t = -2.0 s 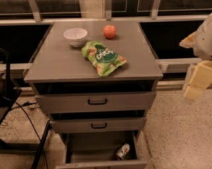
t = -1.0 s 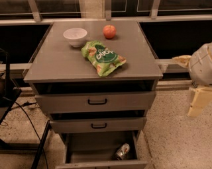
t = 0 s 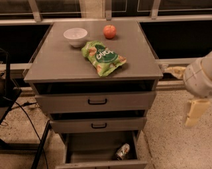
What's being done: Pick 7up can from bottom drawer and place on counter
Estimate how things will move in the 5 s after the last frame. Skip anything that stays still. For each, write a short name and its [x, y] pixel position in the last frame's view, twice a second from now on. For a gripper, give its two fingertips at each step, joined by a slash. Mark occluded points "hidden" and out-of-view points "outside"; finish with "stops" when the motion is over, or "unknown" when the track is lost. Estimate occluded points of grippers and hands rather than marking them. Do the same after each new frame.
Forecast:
robot gripper: [164, 70]/[187, 127] [154, 86]/[182, 137] [145, 102]/[176, 148] [142, 105]/[176, 148] [139, 110]/[174, 151] [136, 119]/[171, 154] [133, 124]/[166, 153] [131, 125]/[162, 152] [130, 127]/[159, 152] [125, 130]/[153, 154] [120, 132]/[146, 155]

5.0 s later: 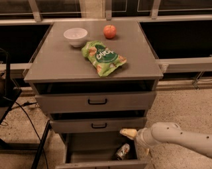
robot gripper: [120, 132]/[146, 155] [119, 135]/[143, 158] [116, 137]/[140, 158] [113, 140]/[136, 159] [111, 141]/[133, 159] [110, 142]/[131, 158] [109, 142]/[129, 158] [108, 142]/[128, 157] [108, 142]/[127, 157] stops

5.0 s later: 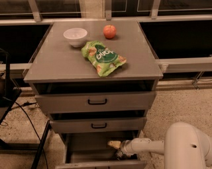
silver soda can: [123, 152] [123, 152] [123, 152] [123, 152] [123, 152] [122, 152] [122, 152] [121, 152] [121, 152] [96, 151] [78, 152]
robot gripper: [108, 143]/[126, 157] [108, 144]/[125, 157] [108, 144]/[125, 157] [109, 145]/[124, 157] [109, 145]/[124, 157] [108, 145]/[123, 157] [107, 146]/[121, 157] [107, 146]/[120, 156] [109, 147]/[118, 154] [108, 147]/[112, 150] [108, 147]/[111, 149]

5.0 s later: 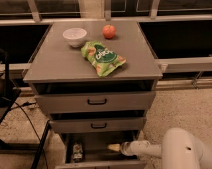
silver soda can: [78, 152] [81, 152] [79, 152] [83, 152] stops
robot gripper: [108, 147]/[111, 149] [108, 148]/[112, 150] [108, 146]/[119, 154] [110, 144]/[125, 157] [112, 142]/[126, 156] [110, 143]/[124, 157] [108, 144]/[121, 157] [106, 144]/[117, 155] [103, 146]/[112, 153] [101, 146]/[111, 154] [100, 144]/[112, 155]

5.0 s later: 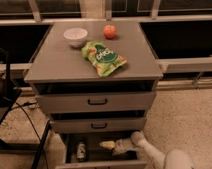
robot gripper: [100, 144]/[112, 155] [101, 144]/[113, 155] [101, 145]/[114, 155] [99, 145]/[109, 154] [97, 146]/[106, 154] [95, 146]/[103, 153] [93, 147]/[101, 153] [91, 147]/[98, 152] [88, 147]/[95, 152] [85, 147]/[92, 152] [84, 147]/[91, 152]

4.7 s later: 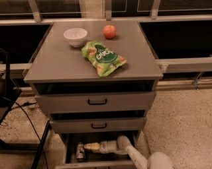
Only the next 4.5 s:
robot gripper: [84, 147]/[91, 152] [84, 147]/[91, 152] [82, 149]/[89, 153] [81, 149]/[88, 154] [80, 149]/[87, 154] [79, 150]/[86, 154] [79, 150]/[85, 154] [78, 151]/[84, 154] stops

